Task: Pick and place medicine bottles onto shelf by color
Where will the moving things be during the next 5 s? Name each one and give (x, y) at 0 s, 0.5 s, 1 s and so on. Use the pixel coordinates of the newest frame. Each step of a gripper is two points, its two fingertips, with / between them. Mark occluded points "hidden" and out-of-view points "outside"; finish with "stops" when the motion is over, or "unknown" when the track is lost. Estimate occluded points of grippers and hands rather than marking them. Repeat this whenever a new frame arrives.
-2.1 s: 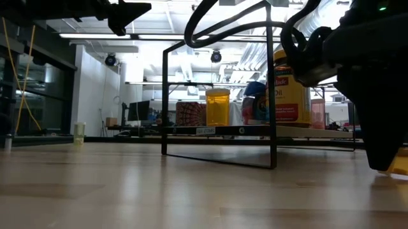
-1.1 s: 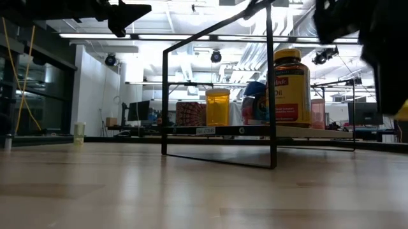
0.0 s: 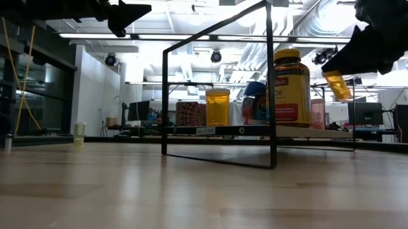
small amber pill bottle: (337, 85) (332, 99) (329, 111) (329, 114) (327, 115) stops
robot's right gripper: (321, 70)/(324, 74) (319, 77)/(323, 78) (321, 98)/(327, 99) (319, 96)/(325, 96) (317, 103)/(323, 103) (316, 105)/(322, 104) (316, 106)/(322, 105) (314, 110)/(323, 108) (310, 109)/(320, 109) (304, 94)/(315, 91) (305, 81)/(312, 77)

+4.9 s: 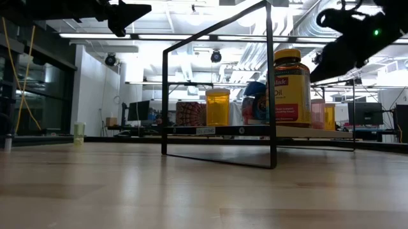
pale green pill bottle: (79, 134) (79, 134) (79, 134) (79, 134) (79, 134) (79, 134) (78, 134) (79, 134) (80, 134) (81, 134) (90, 132)
large yellow fish oil bottle: (288, 88) (288, 88) (279, 87) stops
robot's left gripper: (152, 8)/outside (152, 8)/outside (152, 8)/outside (152, 16)/(148, 0) (111, 76)/(125, 73) (82, 102)/(97, 108) (81, 120)/(96, 125) (79, 120)/(94, 126) (75, 121)/(90, 128) (77, 122)/(87, 127) (83, 122)/(90, 125)
robot's right gripper: (304, 82)/(312, 79) (301, 59)/(303, 63) (262, 33)/(265, 39) (232, 14)/(233, 26) (220, 33)/(224, 44) stops

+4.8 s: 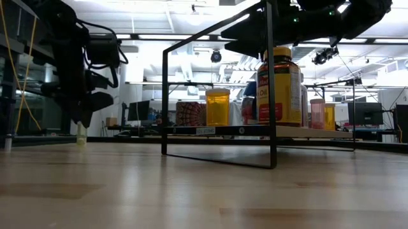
pale green pill bottle: (82, 134) (103, 129) (127, 123) (164, 114) (201, 105) (231, 98) (230, 103) (230, 107) (230, 109) (230, 110) (224, 111)
robot's left gripper: (78, 123)/(86, 126) (84, 122)/(90, 125) (125, 109)/(130, 109) (164, 78)/(167, 77) (215, 75)/(216, 75) (228, 88)/(227, 88) (232, 90)/(229, 91) (232, 95)/(228, 97) (233, 95)/(227, 98) (233, 92)/(227, 94) (228, 89)/(226, 95)
robot's right gripper: (221, 35)/(224, 47) (221, 35)/(224, 47) (221, 35)/(224, 46) (220, 24)/(223, 37) outside outside stops

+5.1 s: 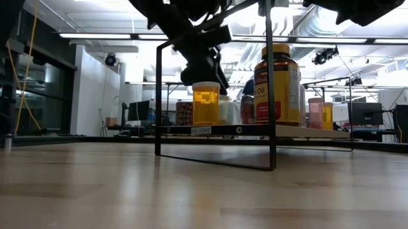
robot's left gripper: (226, 88)/(225, 95) (223, 83)/(222, 91) (222, 83)/(222, 91) (222, 83)/(222, 92) (202, 73)/(203, 82) (182, 58)/(184, 54) (145, 8)/outside (120, 17)/(110, 3) (106, 18)/(105, 17) (106, 39)/(106, 39) (106, 41)/(106, 40)
robot's right gripper: outside outside outside outside outside outside outside outside outside outside outside/(276, 1)

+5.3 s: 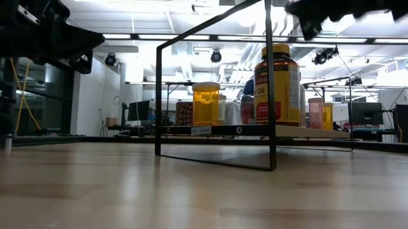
robot's right gripper: (281, 4)/(281, 5) (316, 25)/(316, 25) (321, 47)/(321, 47) (322, 61)/(322, 61) stops

